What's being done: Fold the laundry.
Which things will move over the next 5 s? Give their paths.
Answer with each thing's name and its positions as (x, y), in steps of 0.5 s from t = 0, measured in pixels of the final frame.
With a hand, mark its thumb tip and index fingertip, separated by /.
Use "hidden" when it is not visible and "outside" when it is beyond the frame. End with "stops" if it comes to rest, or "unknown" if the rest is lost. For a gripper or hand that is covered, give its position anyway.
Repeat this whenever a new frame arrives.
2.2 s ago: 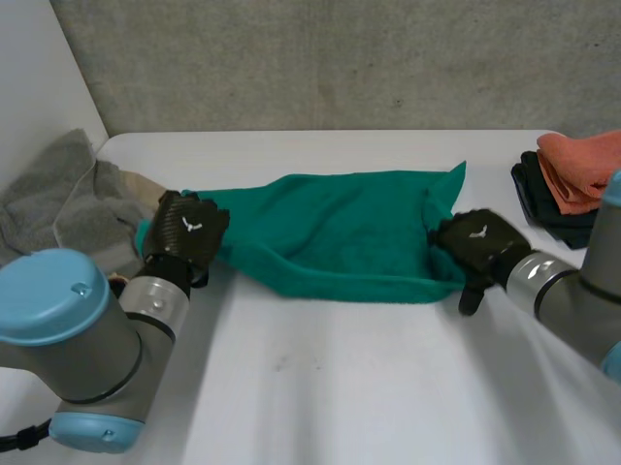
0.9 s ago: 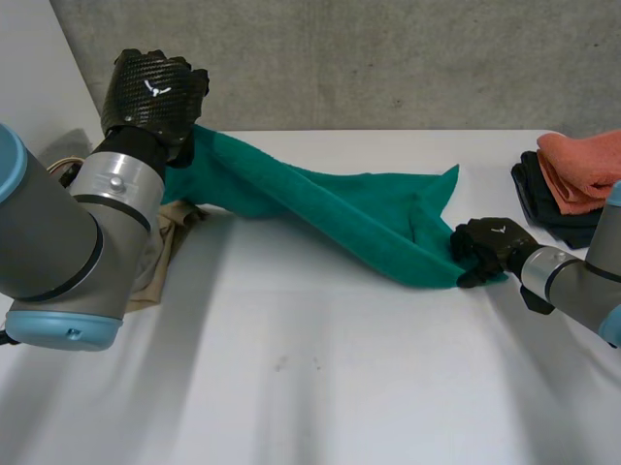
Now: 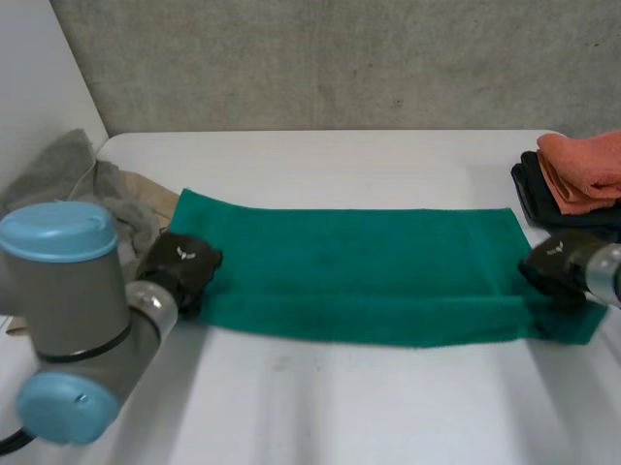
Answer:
green towel: (374, 273) (367, 248) (361, 242) (400, 253) (466, 271) (417, 269) (388, 267) (374, 269) (356, 270) stops
left robot hand: (199, 295)/(215, 266) (237, 204)/(253, 157) (228, 214)/(245, 135) (199, 236)/(216, 141) (179, 241)/(194, 144) (189, 238)/(207, 139) (246, 236)/(271, 136) (268, 232)/(295, 131) (269, 240)/(294, 141) (326, 283)/(348, 196) (312, 268)/(346, 175)
right robot hand: (553, 302)/(522, 271) (515, 214)/(494, 171) (527, 253)/(504, 196) outside outside (412, 255)/(388, 224) (404, 307)/(376, 259) (415, 314)/(383, 262) (348, 301)/(313, 254) (400, 292)/(374, 222) (398, 283)/(369, 210)

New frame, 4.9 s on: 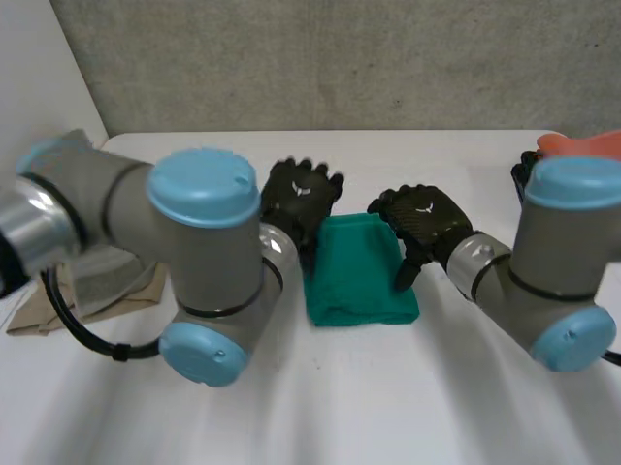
green towel: (356, 270) (356, 254) (355, 239) (519, 79) (589, 141) (601, 153) stops
gray towel: (82, 223) (82, 223) (82, 223) (82, 223) (82, 223) (82, 223) (82, 223) (82, 223) (82, 223) (89, 218) (312, 254)
left robot hand: (309, 269)/(340, 176) (327, 264)/(374, 168) (345, 259)/(408, 159) (319, 224)/(381, 116) (324, 238)/(387, 133) (234, 233)/(281, 153) (121, 224)/(146, 174) (71, 214)/(86, 174) (115, 203)/(135, 145) (80, 194)/(93, 171) (369, 264)/(385, 176)
right robot hand: (400, 286)/(370, 209) (389, 269)/(364, 211) (379, 253)/(358, 213) (543, 76)/(530, 39) outside outside outside (474, 251)/(444, 159) (498, 259)/(473, 171) (496, 267)/(470, 181) (498, 267)/(472, 182)

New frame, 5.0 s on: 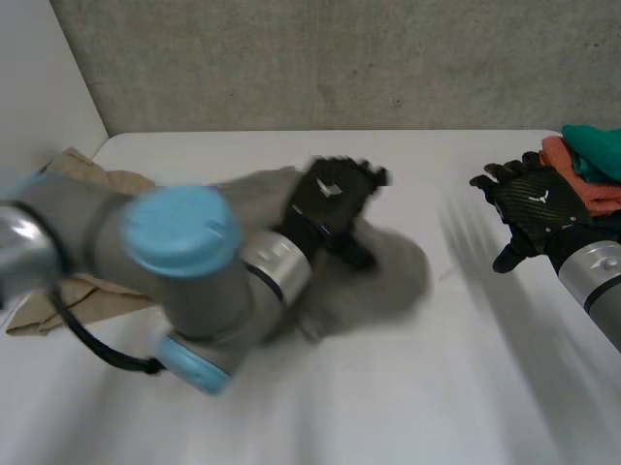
gray towel: (312, 254) (317, 272) (325, 270) (333, 262) (342, 254) (365, 271) (388, 287) (381, 292) (376, 295) (377, 294) (379, 285)
left robot hand: (369, 264)/(385, 176) (226, 229)/(254, 138) (200, 216)/(233, 138) (204, 209)/(239, 146) (208, 201)/(244, 155) (258, 250)/(284, 203) (308, 298)/(323, 250) (296, 272)/(301, 224) (259, 288)/(281, 228) (293, 298)/(322, 248) (302, 272)/(322, 242)
right robot hand: (498, 267)/(472, 182) (442, 334)/(396, 250) (426, 319)/(386, 249) (419, 283)/(391, 230) (412, 247)/(396, 211) (400, 200)/(387, 171) (389, 153)/(377, 130) (419, 296)/(393, 241) (437, 371)/(406, 319) (458, 419)/(406, 339) (431, 396)/(390, 335)

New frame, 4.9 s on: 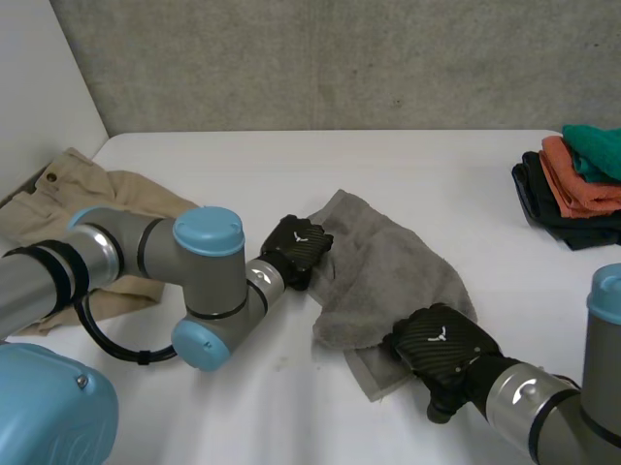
gray towel: (383, 291) (364, 264) (369, 273) (369, 274) (356, 257) (357, 254) (375, 282) (371, 222) (362, 139) (361, 29) (369, 237)
left robot hand: (307, 281)/(327, 252) (285, 234)/(301, 203) (244, 229)/(256, 200) (221, 224)/(231, 199) (207, 190)/(215, 166) (203, 192)/(209, 169) (200, 230)/(207, 207) (191, 172)/(200, 150) (181, 90)/(191, 70) (167, 0)/(177, 0) (213, 223)/(221, 199)
right robot hand: (437, 416)/(388, 347) (409, 318)/(396, 286) (479, 264)/(460, 233) (475, 301)/(449, 244) (442, 313)/(415, 256) (448, 253)/(427, 205) (440, 252)/(414, 180) (466, 186)/(445, 124) (501, 104)/(486, 61) (540, 2)/(529, 0) (475, 228)/(448, 196)

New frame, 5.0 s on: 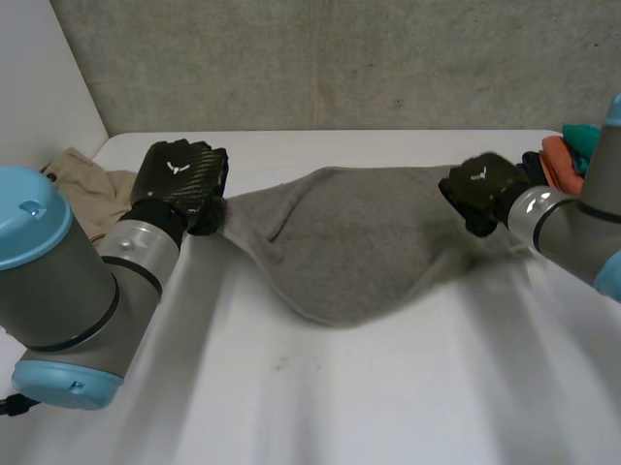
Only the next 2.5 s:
gray towel: (369, 237) (378, 228) (346, 194) (318, 185) (326, 208) (388, 274)
left robot hand: (213, 223)/(221, 199) (180, 176)/(184, 153) (180, 101)/(184, 74) (166, 81)/(170, 53) (155, 128)/(160, 100) (155, 286)/(167, 254)
right robot hand: (475, 228)/(448, 196) (509, 318)/(477, 259) (447, 293)/(432, 233) (482, 257)/(490, 226) (508, 283)/(503, 259) (604, 334)/(578, 312)

